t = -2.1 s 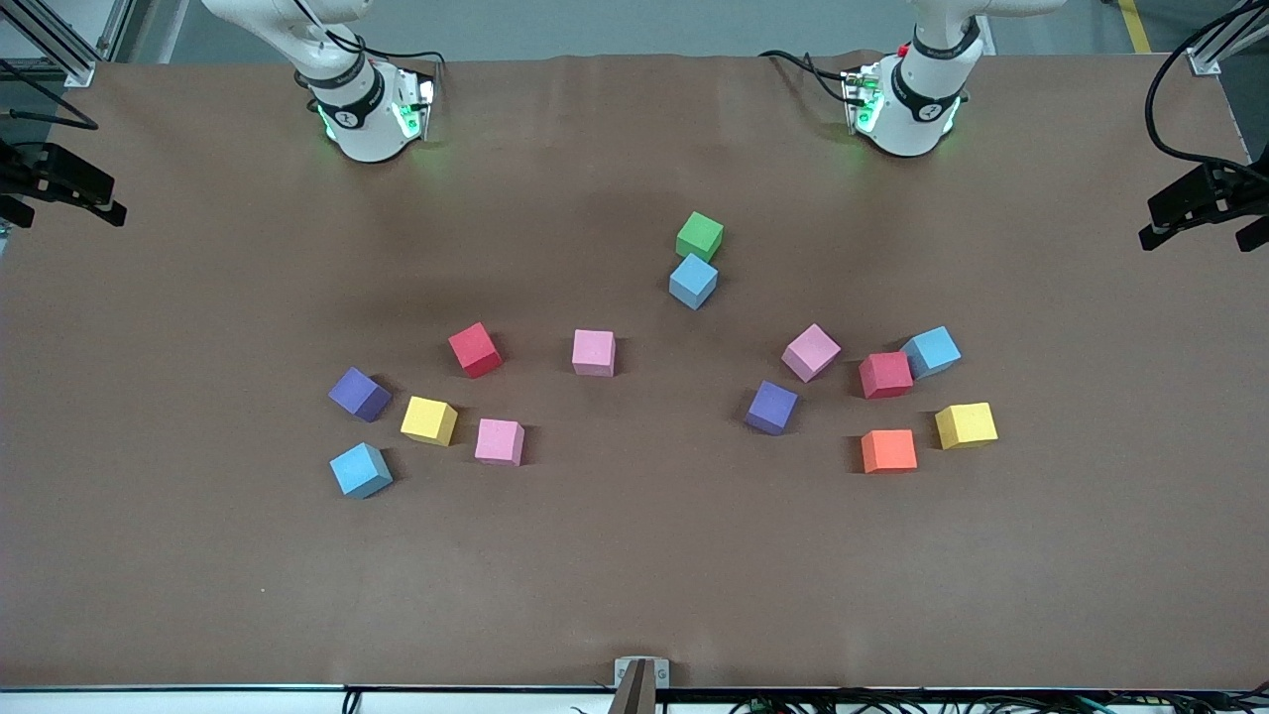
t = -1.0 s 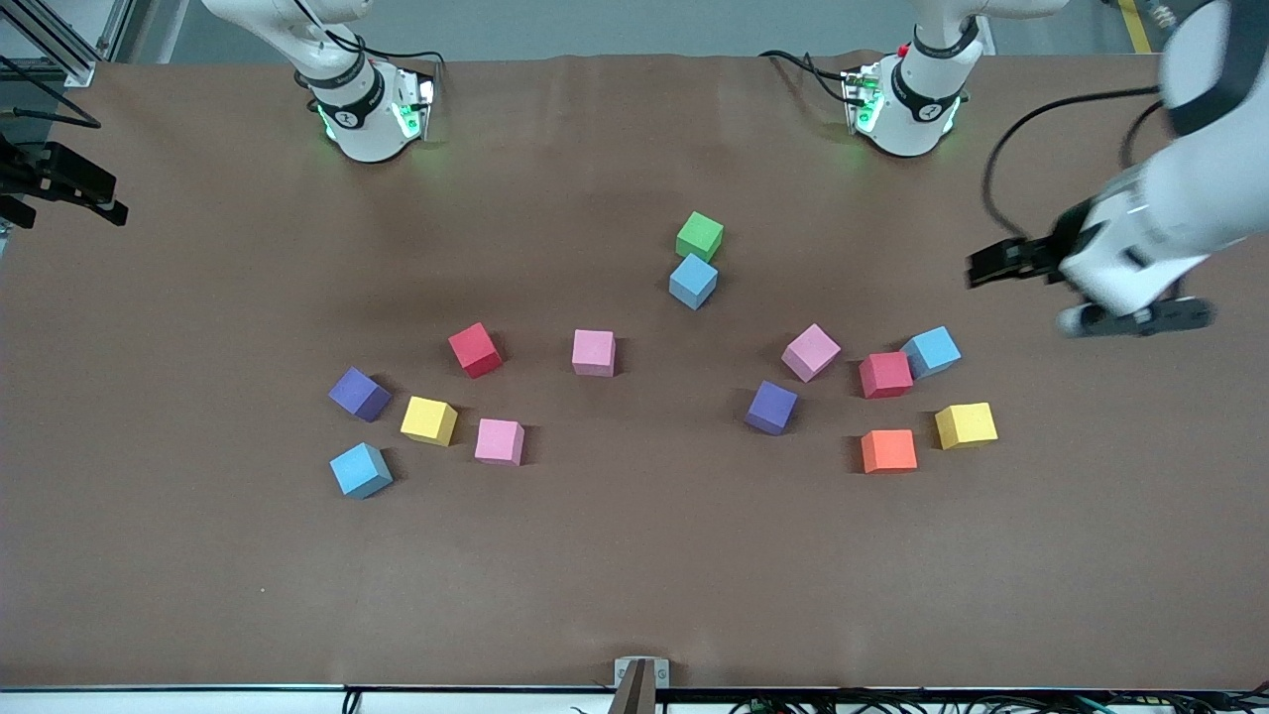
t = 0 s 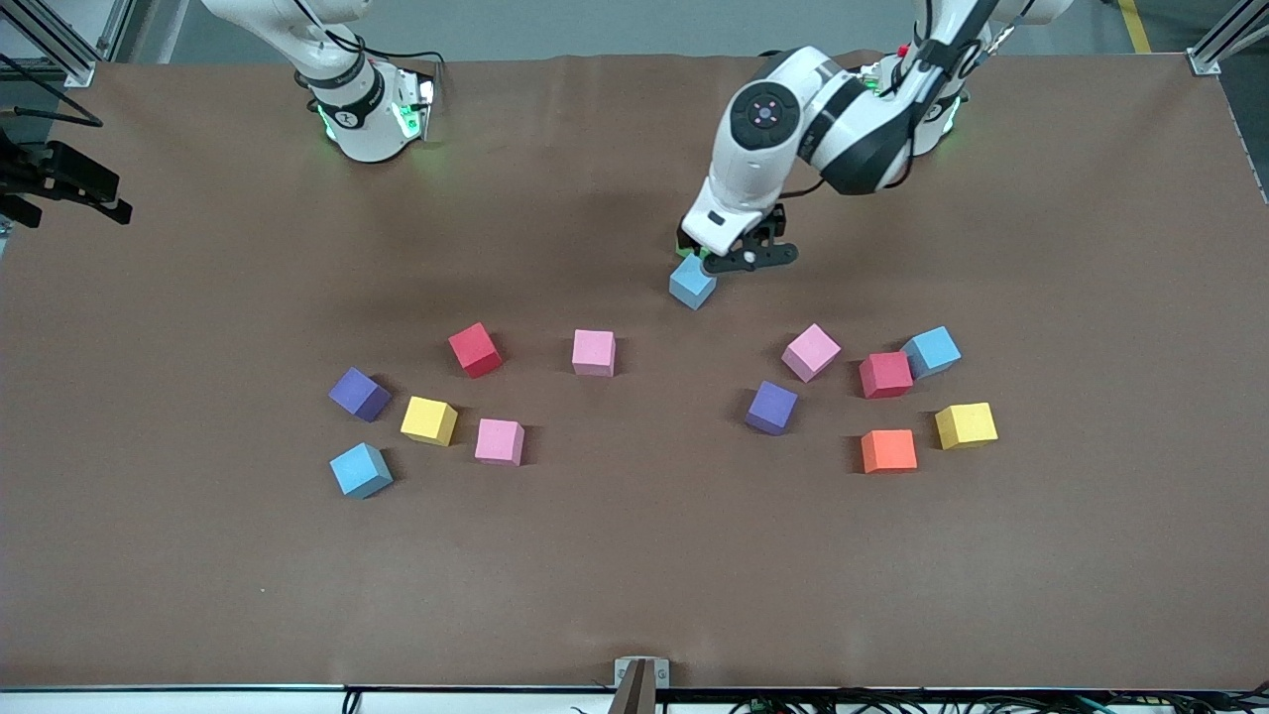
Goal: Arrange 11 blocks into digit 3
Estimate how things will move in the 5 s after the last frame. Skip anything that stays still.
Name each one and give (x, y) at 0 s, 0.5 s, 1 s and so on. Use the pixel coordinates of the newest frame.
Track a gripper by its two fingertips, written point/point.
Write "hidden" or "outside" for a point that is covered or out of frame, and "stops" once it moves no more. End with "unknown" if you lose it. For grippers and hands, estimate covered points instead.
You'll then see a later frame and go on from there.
green block: (700, 238) (700, 238) (700, 238) (700, 238) (700, 238) (694, 240) (664, 249) (643, 258) (635, 266) stops
robot's left gripper: (697, 251)/(752, 243) (679, 235)/(731, 239) (669, 220)/(712, 241) (671, 220)/(710, 246) (677, 223)/(715, 250) (683, 227)/(715, 247) (656, 242)/(685, 250) (613, 246)/(642, 247) (615, 264)/(645, 264) (610, 268)/(654, 267) (635, 295)/(680, 271)
robot's right gripper: (45, 221)/(128, 218) (45, 220)/(128, 216) (31, 220)/(114, 217) (36, 264)/(114, 265) (55, 337)/(129, 341) (151, 342)/(209, 375) (320, 366)/(360, 413) (370, 356)/(400, 406) (429, 334)/(456, 375) (454, 329)/(484, 367) (459, 330)/(488, 366)

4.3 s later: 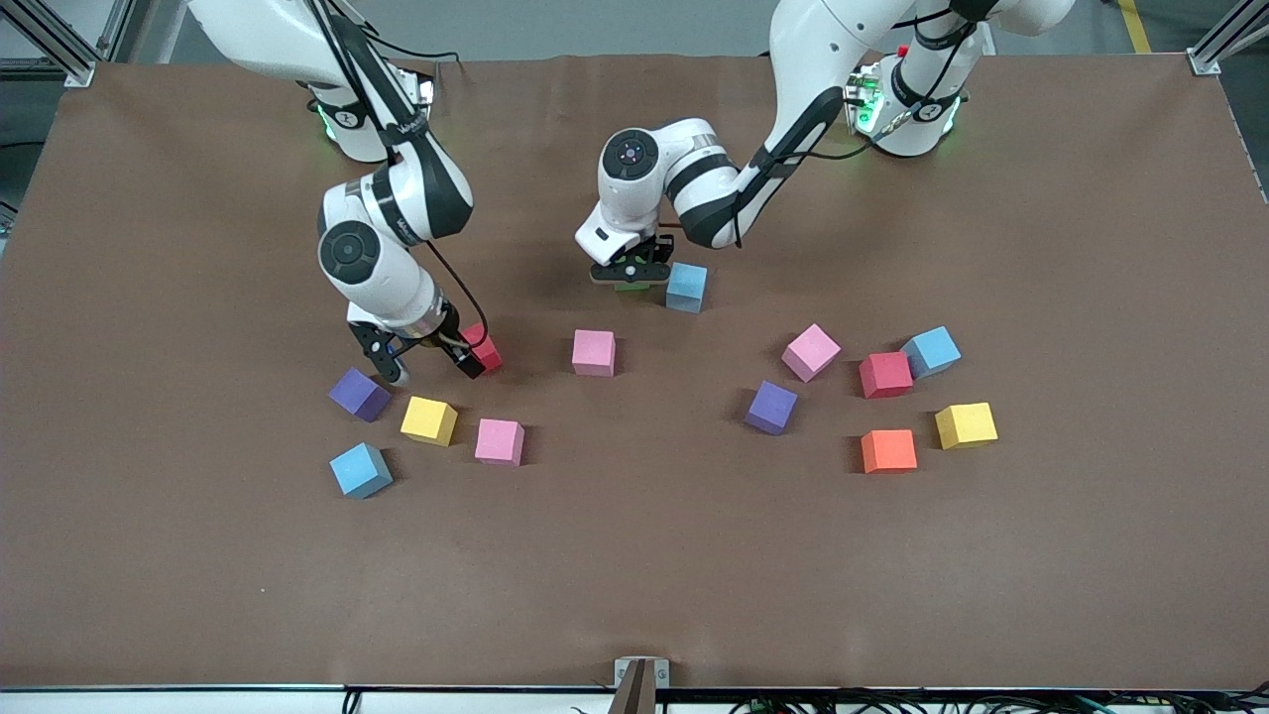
light blue block: (686, 288) (686, 288) (686, 288) (686, 288) (686, 288) (684, 286) (674, 273) stops
red block: (474, 351) (475, 351) (476, 351) (497, 340) (544, 307) (565, 289) (573, 285) (578, 280) (583, 280) stops
robot's left gripper: (614, 266)/(646, 266) (619, 274)/(669, 265) (658, 316)/(686, 274) (677, 310)/(683, 262) (684, 304)/(688, 257) (686, 298)/(689, 268) (675, 279)/(674, 252) (671, 278)/(669, 250) (668, 279)/(666, 254) (671, 292)/(668, 247) (677, 292)/(677, 245)
robot's right gripper: (449, 330)/(478, 368) (459, 329)/(489, 366) (461, 333)/(486, 364) (482, 329)/(496, 355) (540, 290)/(547, 319) (565, 269)/(569, 299) (572, 264)/(575, 293) (573, 261)/(576, 290) (581, 260)/(585, 289) stops

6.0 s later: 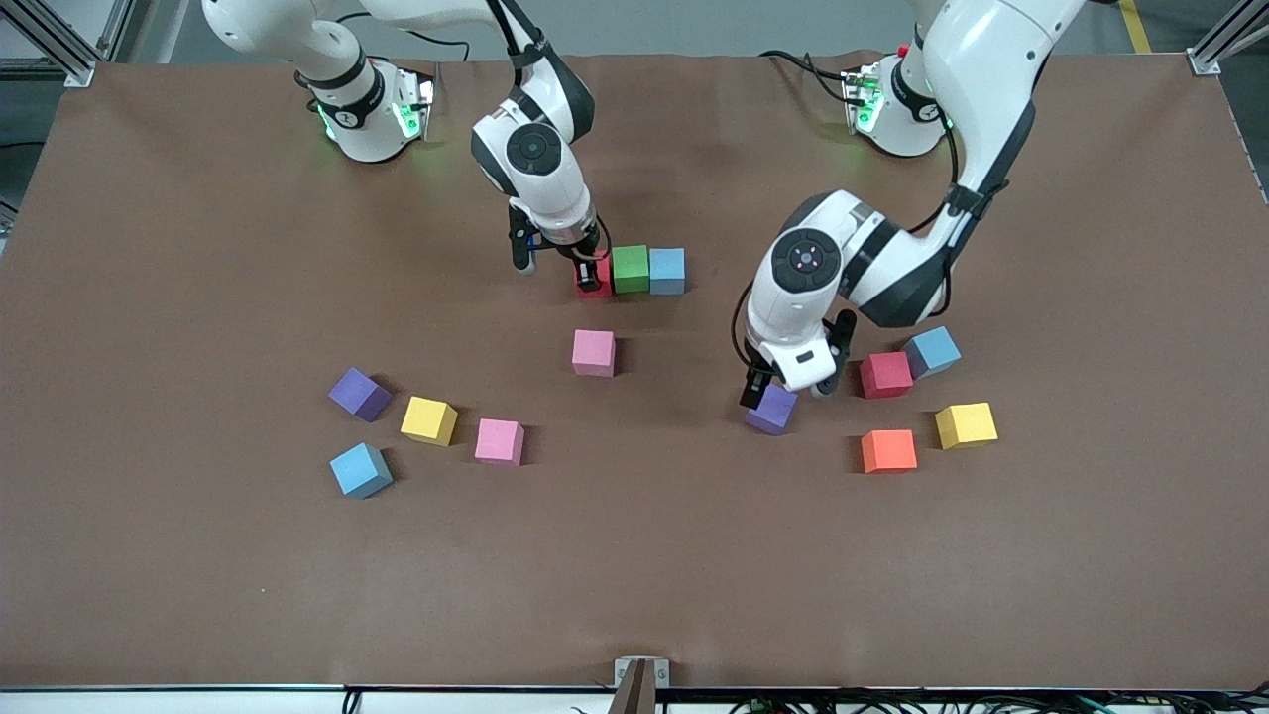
robot's left gripper: (751, 397)/(767, 348) (758, 422)/(775, 373) (758, 433)/(776, 385) (766, 432)/(785, 384) (770, 429)/(788, 385) (770, 427)/(781, 400) (774, 436)/(784, 409) stops
robot's right gripper: (591, 257)/(595, 285) (593, 257)/(598, 284) (594, 257)/(598, 284) (594, 249)/(601, 292) (594, 243)/(602, 287) (592, 236)/(602, 283) (582, 291)/(589, 342) (591, 312)/(595, 362) (588, 318)/(592, 367) (590, 324)/(590, 372) (594, 343)/(593, 372)

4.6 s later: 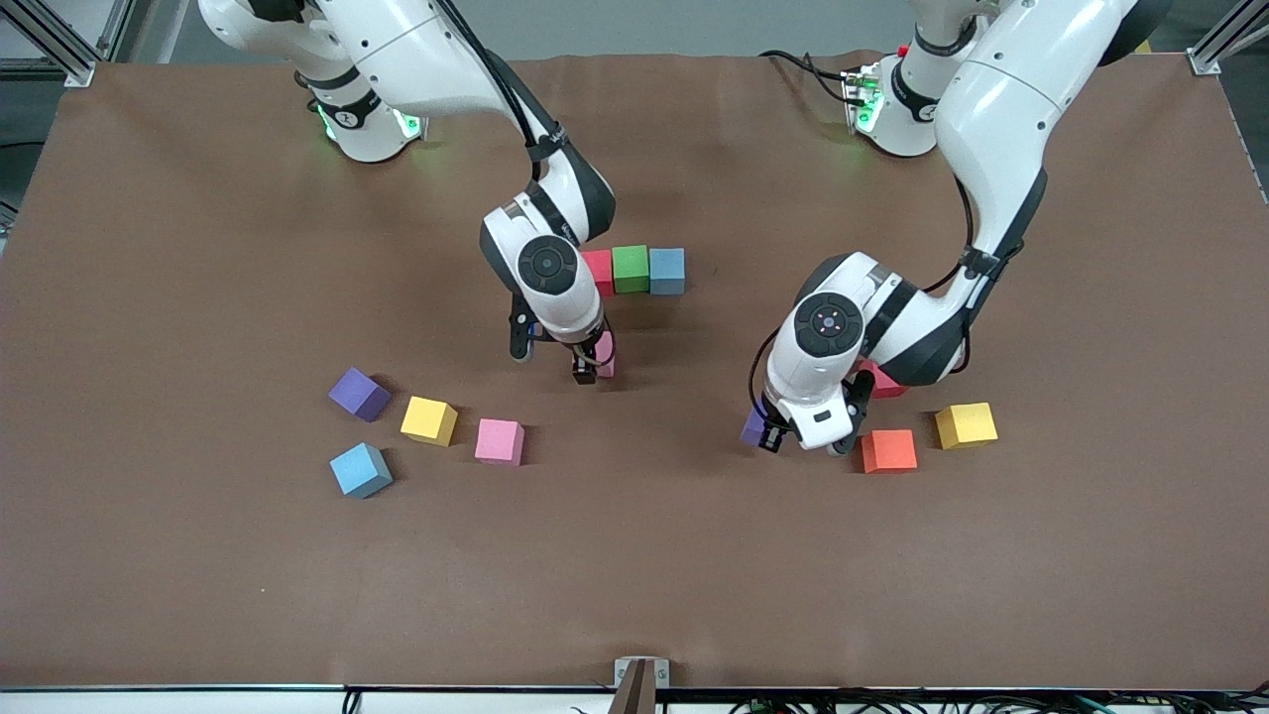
pink block: (593, 353) (589, 354) (583, 353) (579, 351) (583, 337) (593, 313) stops
robot's right gripper: (591, 326)/(591, 372) (592, 344)/(592, 373) (579, 335)/(585, 364) (569, 337)/(594, 354) (564, 337)/(595, 337) (573, 310)/(604, 309) (572, 312)/(602, 310) (575, 309)/(605, 306) stops

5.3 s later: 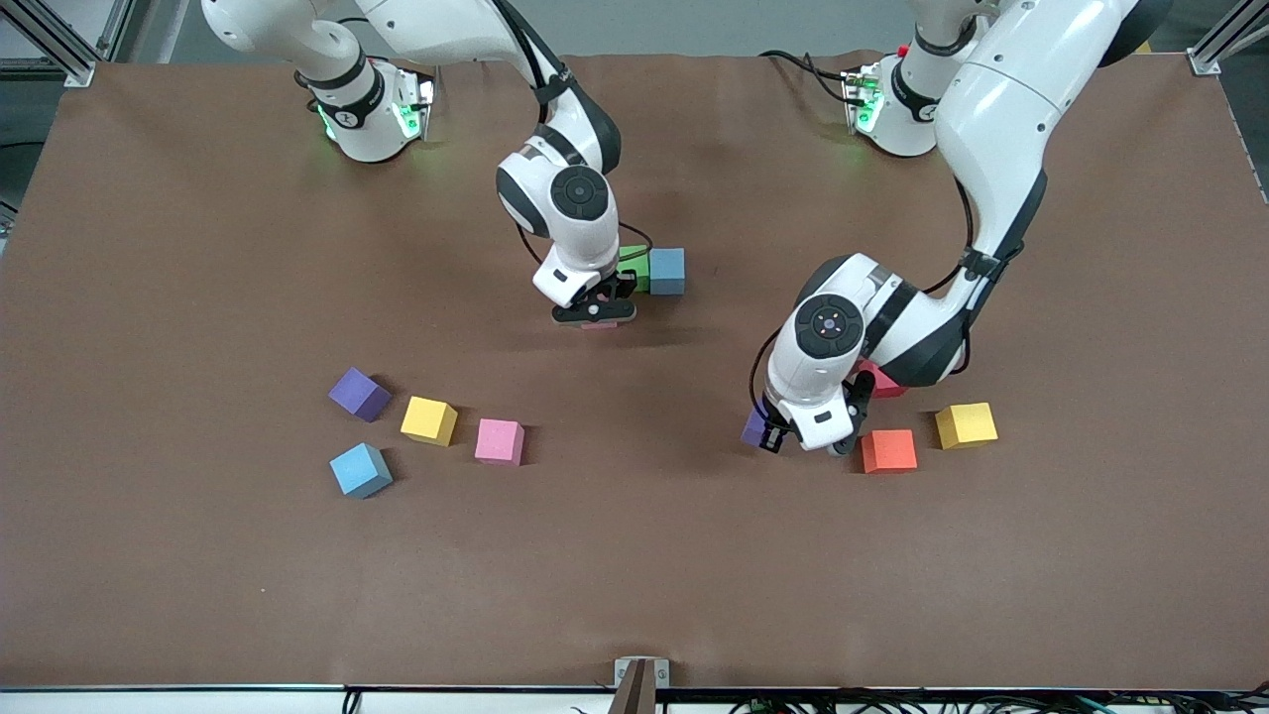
pink block: (500, 442) (500, 442) (500, 442) (500, 442) (500, 442) (500, 442) (500, 442) (500, 442) (500, 442) (506, 434) (515, 422)
robot's right gripper: (584, 304)/(610, 302) (584, 304)/(609, 302) (583, 305)/(608, 303) (582, 305)/(608, 303) (570, 306)/(620, 302) (547, 326)/(601, 327) (464, 402)/(520, 411) (466, 440)/(517, 449) (475, 443)/(524, 451) (485, 444)/(516, 447) (495, 425)/(520, 427)

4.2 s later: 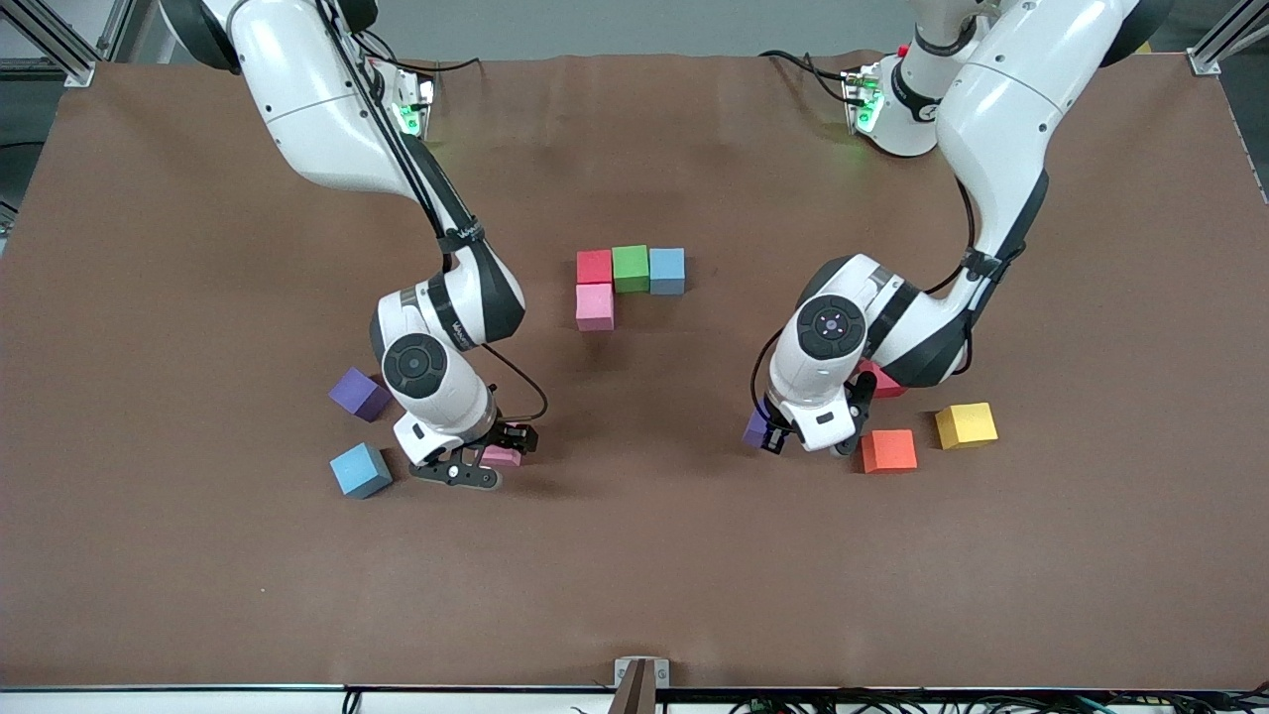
pink block: (500, 442) (509, 430) (519, 417) (543, 392) (568, 367) (586, 348) stops
robot's right gripper: (475, 443)/(523, 450) (487, 443)/(515, 446) (510, 415)/(535, 416) (568, 379)/(593, 377) (578, 358)/(602, 357) (576, 355)/(601, 354) (580, 348)/(604, 347) stops

